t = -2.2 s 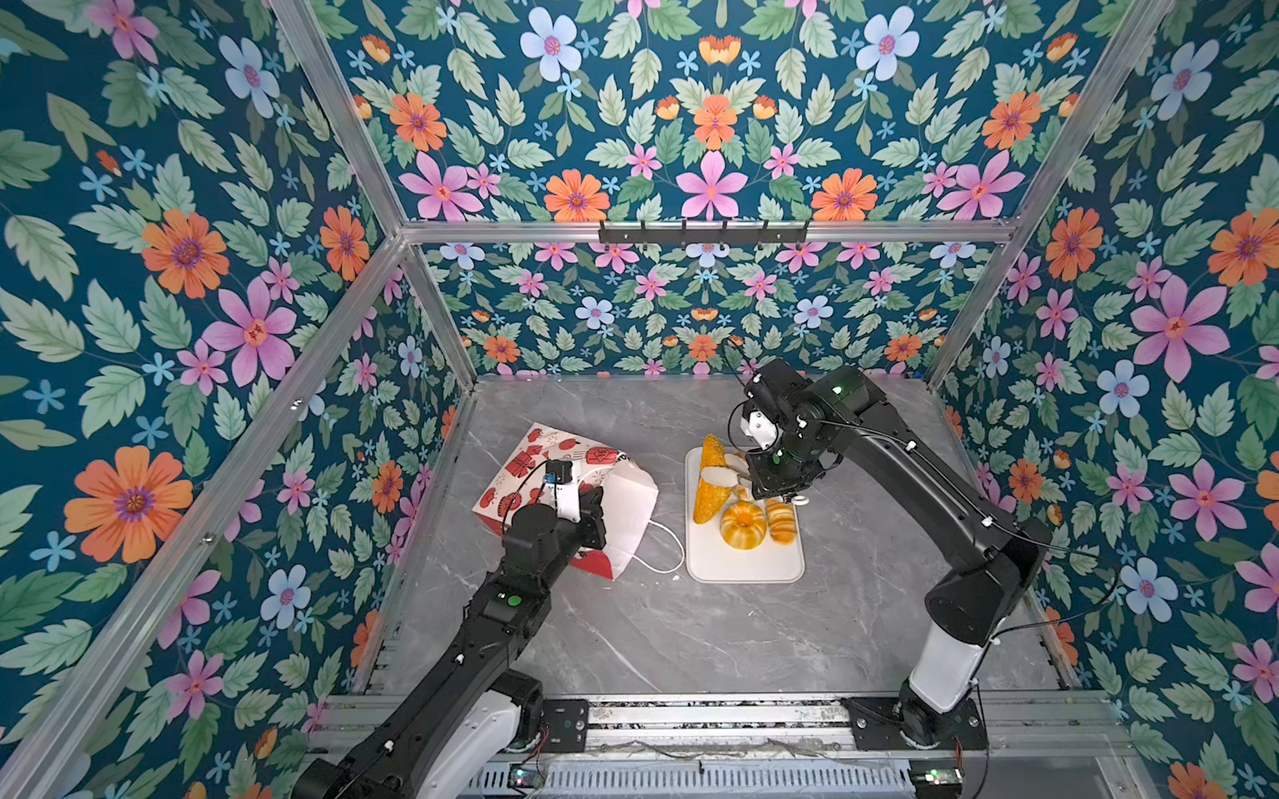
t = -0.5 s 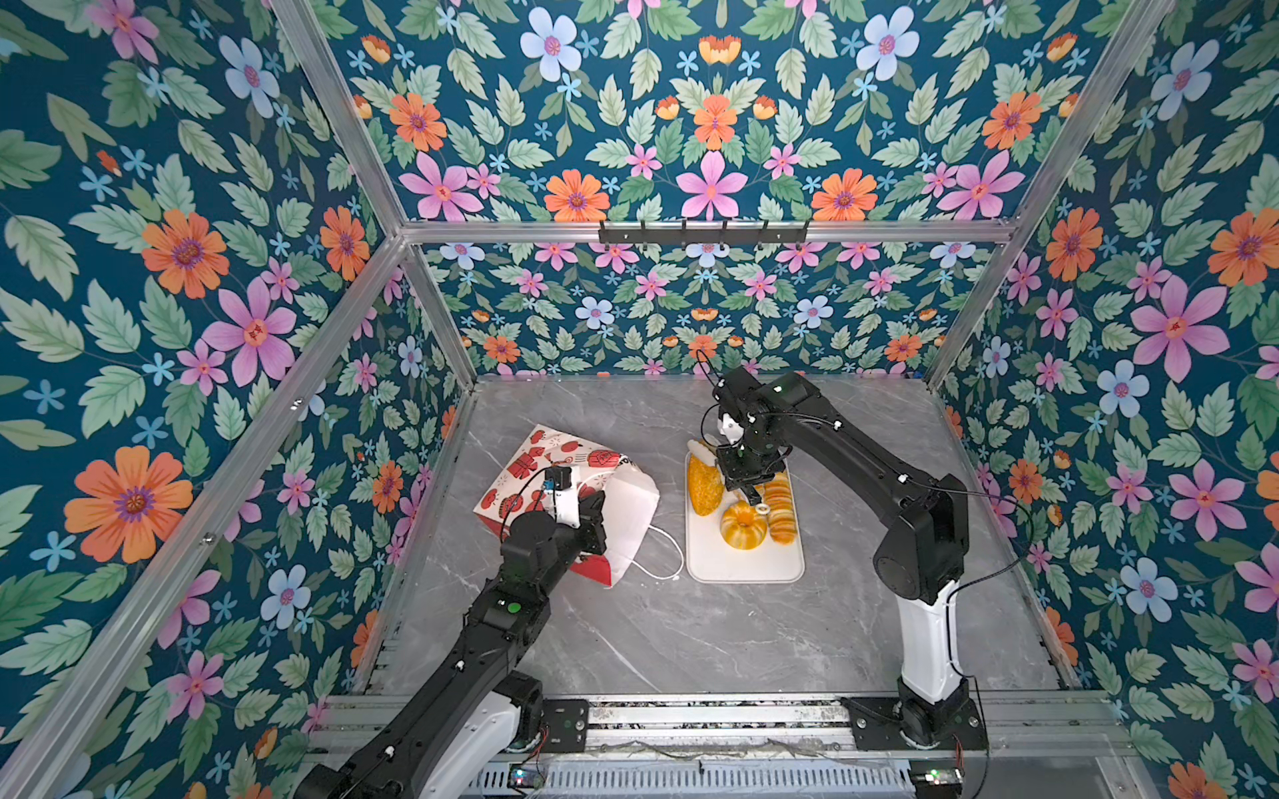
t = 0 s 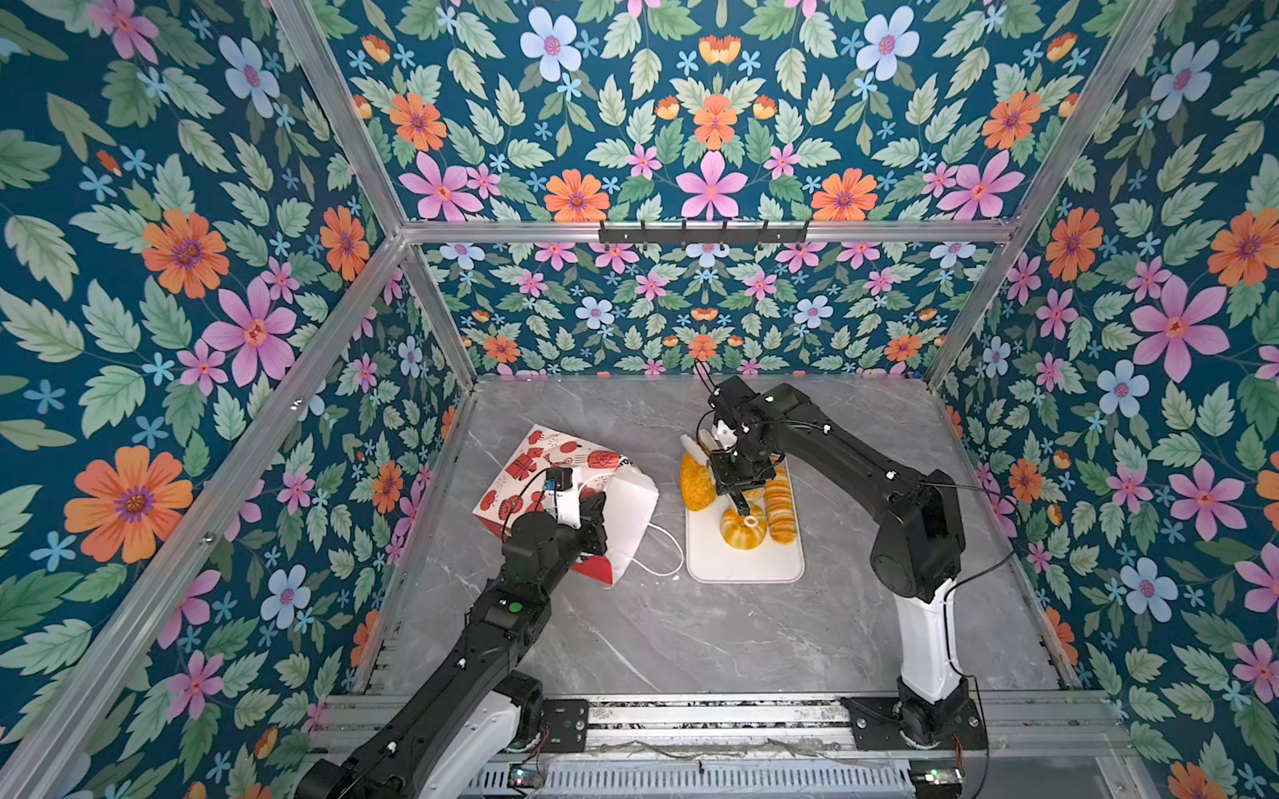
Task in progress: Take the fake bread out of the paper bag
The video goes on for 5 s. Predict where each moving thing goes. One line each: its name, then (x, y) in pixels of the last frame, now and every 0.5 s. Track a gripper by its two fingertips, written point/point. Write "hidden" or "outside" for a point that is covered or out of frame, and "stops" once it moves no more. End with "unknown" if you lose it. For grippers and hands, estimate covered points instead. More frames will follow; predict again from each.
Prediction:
tongs with cream tips: (715, 479) (709, 475) (712, 477) (715, 483) (709, 479) (715, 476) (725, 469) (743, 480) (738, 469) (731, 458) (731, 461)
robot's left gripper: (601, 494)/(601, 494) (601, 494)/(601, 494) (600, 493)/(600, 493) (600, 489)/(600, 489) (615, 472)/(615, 472) (628, 464)/(628, 464) stops

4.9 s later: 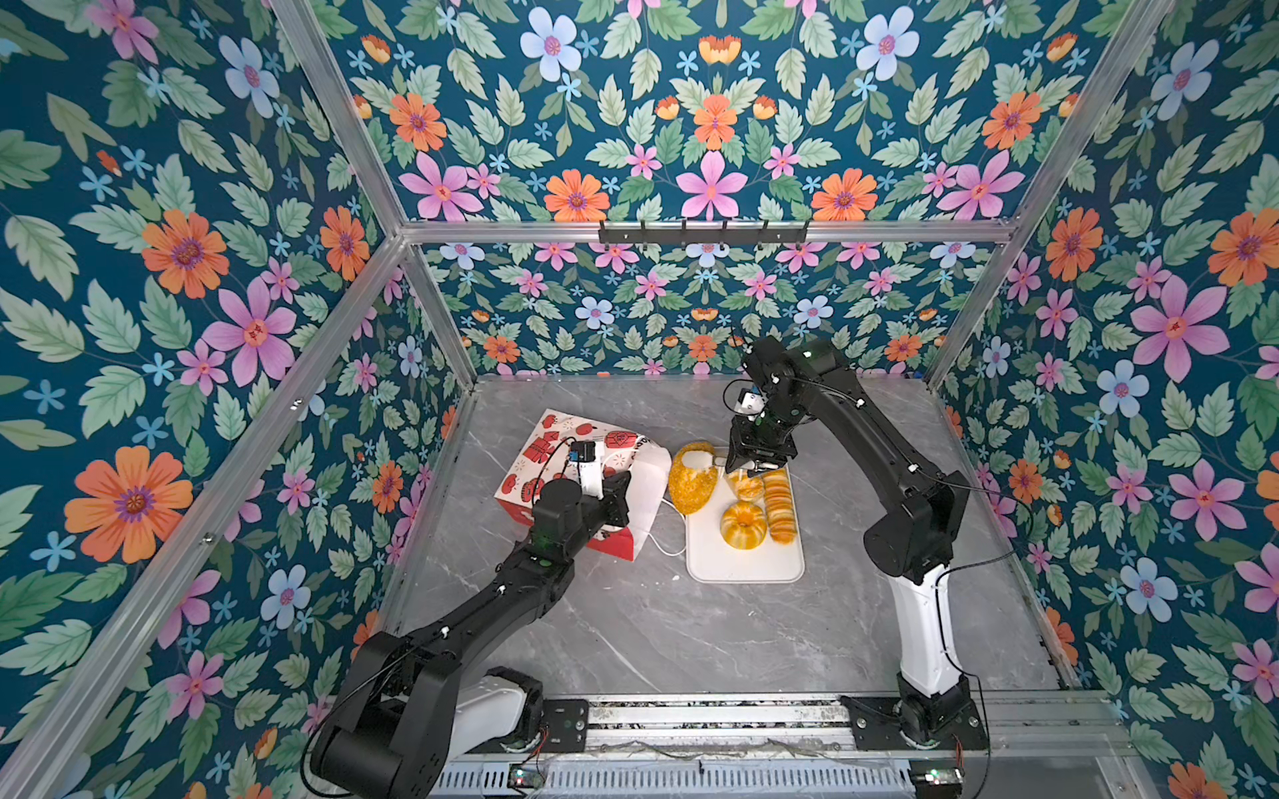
tongs with cream tips: (731, 461) (727, 461) (727, 452) (722, 441) (712, 441) (698, 443) (697, 459) (694, 449) (721, 449) (713, 510) (665, 515)
robot's right gripper: (728, 470)/(747, 474) (720, 468)/(739, 472) (722, 458)/(740, 461) (725, 449)/(743, 452) (709, 459)/(725, 462) (691, 447)/(706, 451) (689, 472)/(703, 476) (691, 471)/(705, 474) (708, 443)/(722, 445) (728, 544)/(741, 537) (674, 535)/(685, 529)

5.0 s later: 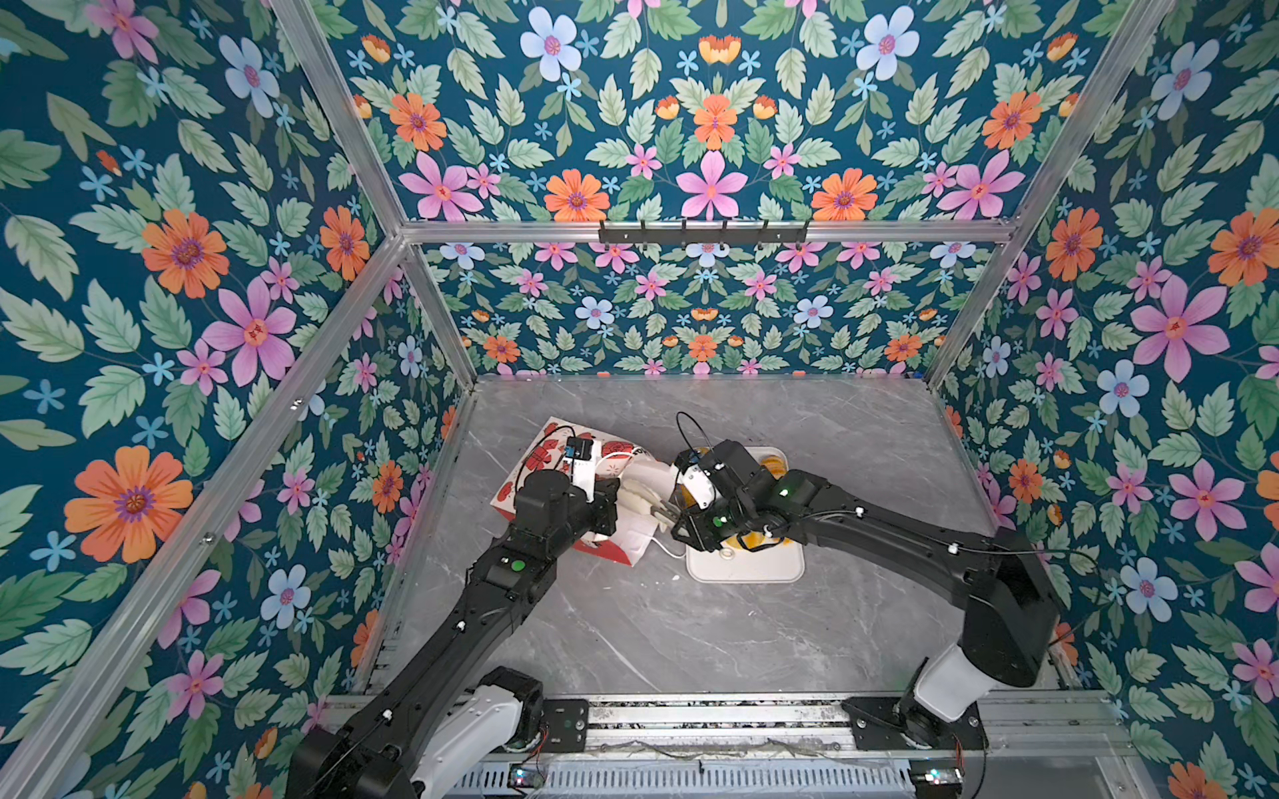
red and white paper bag: (583, 491) (564, 505) (574, 493) (570, 475) (572, 469) (578, 469) (571, 487) (570, 506) (569, 517) (566, 518) (557, 523)
tongs with cream tips: (665, 515) (636, 515) (643, 531) (636, 527) (633, 525) (635, 525) (644, 537) (649, 555) (655, 545) (633, 545) (618, 544)
robot's left gripper: (617, 481)/(617, 481) (610, 492)/(610, 492) (610, 466)/(610, 466) (632, 439)/(632, 439) (639, 445)/(639, 445) (648, 441)/(648, 441) (627, 485)/(627, 485) (615, 498)/(615, 498) (613, 516)/(613, 516) stops
robot's right gripper: (674, 535)/(685, 529) (632, 530)/(642, 525) (635, 537)/(646, 534) (623, 532)/(631, 535) (623, 531)/(630, 535) (624, 532)/(631, 536) (638, 534)/(647, 537) (652, 565)/(663, 564) (650, 555)/(661, 552) (629, 555)/(643, 552) (613, 551)/(625, 550)

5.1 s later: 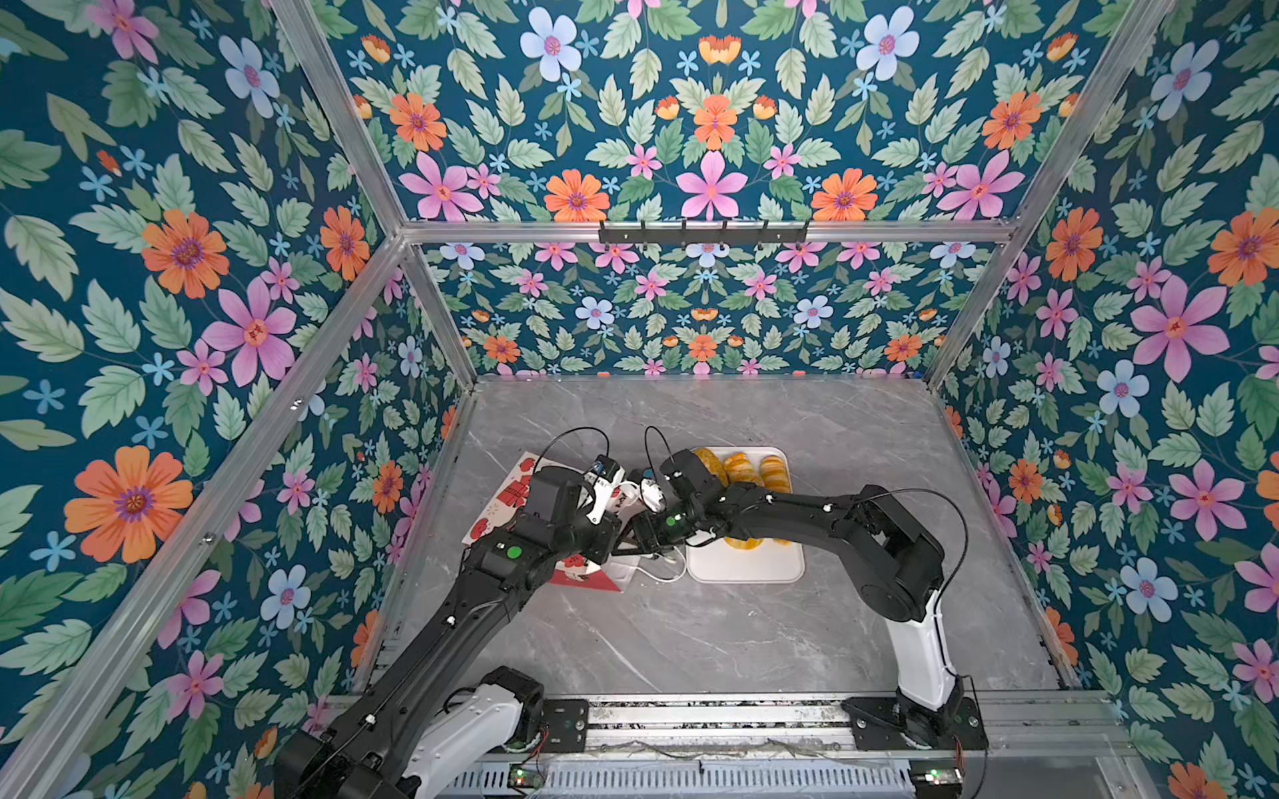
red and white paper bag: (556, 523) (562, 507) (568, 494) (570, 494) (576, 507) (579, 523) (572, 532) (574, 531) (578, 527) (579, 521) (582, 511)
tongs with cream tips: (616, 543) (621, 531) (624, 525) (629, 524) (642, 529) (647, 538) (635, 544) (636, 547) (649, 546) (670, 544) (675, 545)
robot's left gripper: (616, 519)/(616, 519) (627, 488)/(627, 488) (651, 447)/(651, 447) (641, 463)/(641, 463) (626, 495)/(626, 495) (624, 508)/(624, 508) (624, 516)/(624, 516) (626, 518)/(626, 518) (624, 516)/(624, 516) (619, 517)/(619, 517) (617, 502)/(617, 502)
robot's right gripper: (612, 551)/(624, 550) (612, 534)/(621, 539) (610, 525)/(617, 533) (620, 527)/(630, 533) (635, 533)/(646, 535) (646, 544)/(658, 544) (629, 553)/(643, 552) (619, 559)/(627, 558) (648, 553)/(654, 553) (667, 549)/(674, 548) (671, 557)/(678, 556)

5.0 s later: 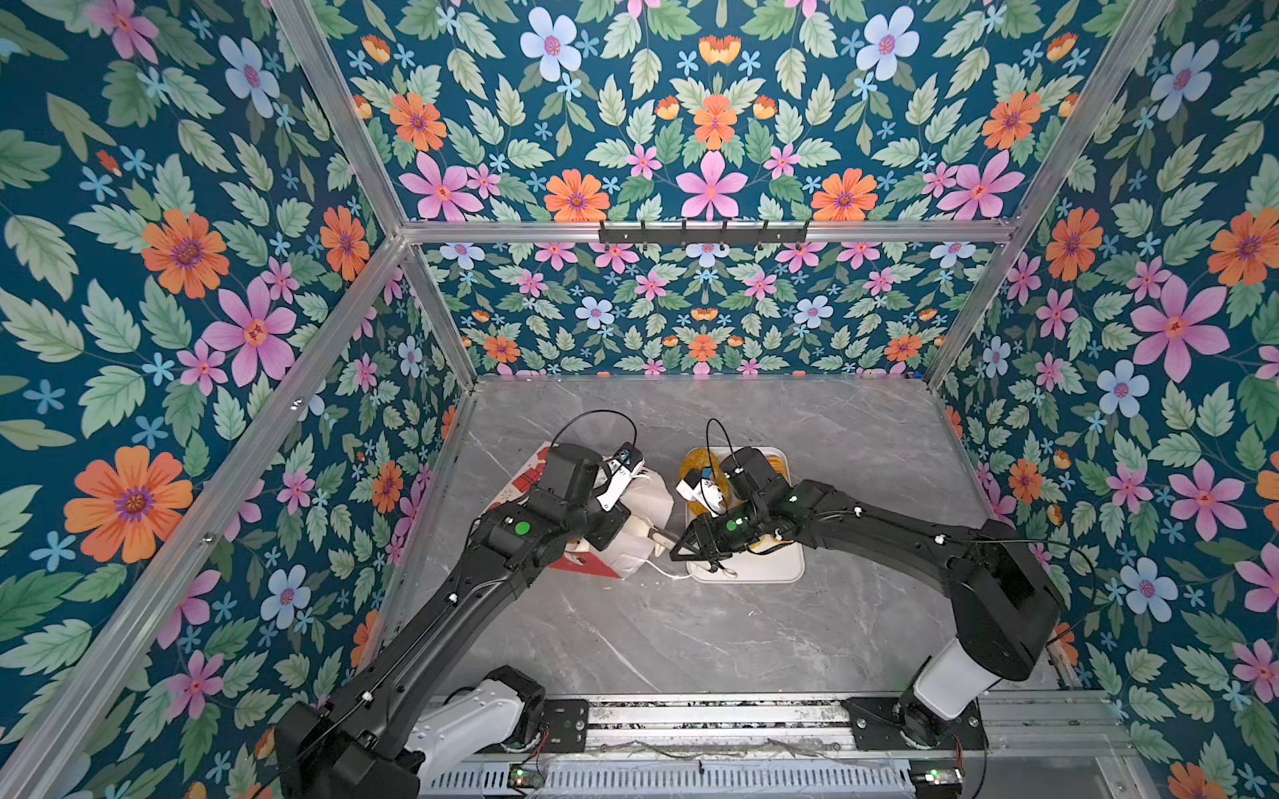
tongs with cream tips: (675, 545) (655, 543) (626, 539) (638, 536) (644, 523) (647, 515) (650, 523) (688, 551) (699, 531) (704, 511) (699, 509)
robot's right gripper: (671, 557)/(677, 556) (652, 549)/(659, 548) (604, 550)/(611, 550) (634, 542)/(642, 542) (630, 508)/(638, 508) (645, 511)/(654, 511) (635, 520)/(643, 521) (685, 566)/(692, 563) (727, 551)/(738, 545) (717, 532)/(730, 525) (695, 523)/(703, 519)

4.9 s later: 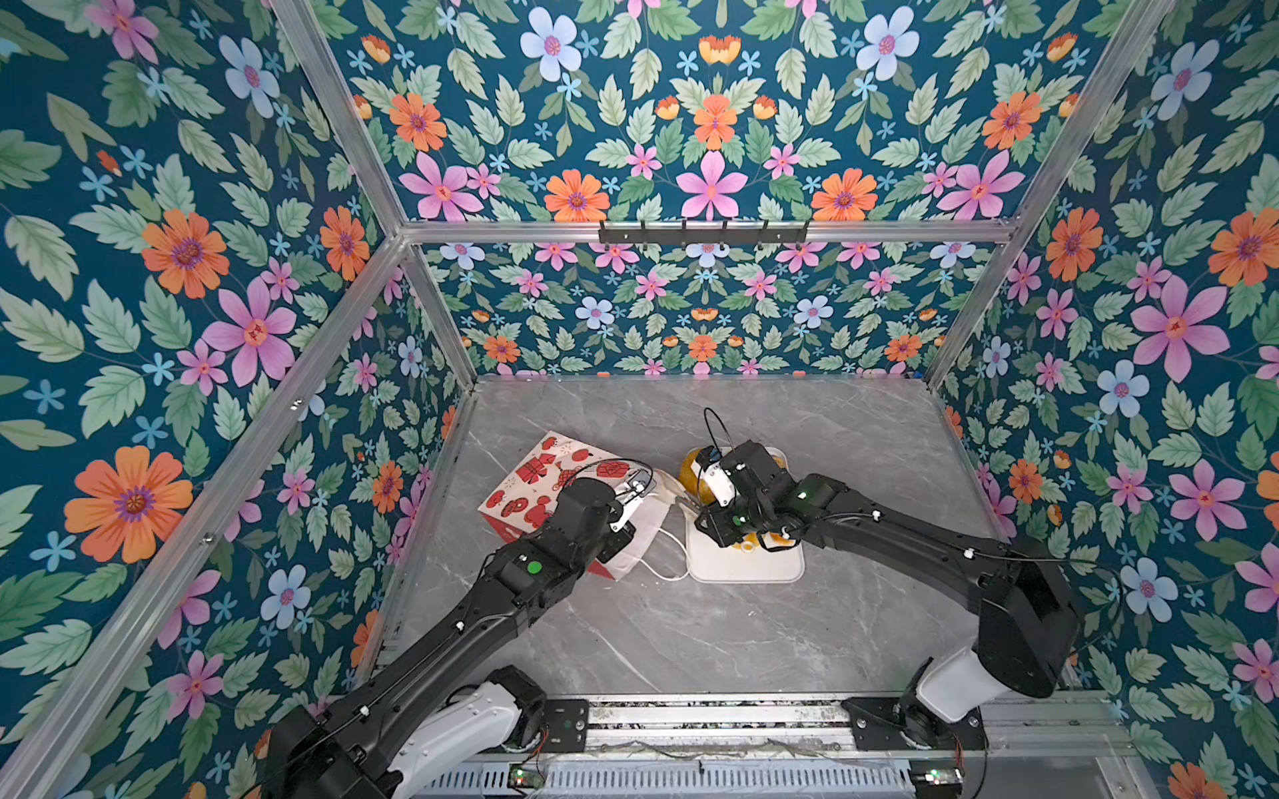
red and white paper bag: (576, 503) (579, 496) (570, 484) (583, 487) stops
tongs with cream tips: (697, 509) (705, 510) (697, 520) (697, 503) (705, 487) (705, 493) (699, 501) (697, 501) (697, 507) (692, 514) (672, 519)
robot's left gripper: (617, 503)/(617, 503) (620, 495)/(620, 495) (617, 468)/(617, 468) (615, 474)/(620, 480) (596, 480)/(627, 510) (543, 486)/(589, 489) (491, 547)/(528, 518) (498, 529)/(530, 500) (509, 505)/(537, 478) (503, 480)/(531, 455) (498, 455)/(527, 433)
robot's right gripper: (697, 525)/(708, 518) (707, 524)/(716, 520) (698, 539)/(708, 536) (699, 525)/(709, 522) (708, 510)/(717, 507) (708, 514)/(717, 511) (702, 518)/(711, 515) (701, 518)/(710, 515) (702, 525)/(711, 522) (695, 530)/(704, 527) (674, 537)/(683, 533)

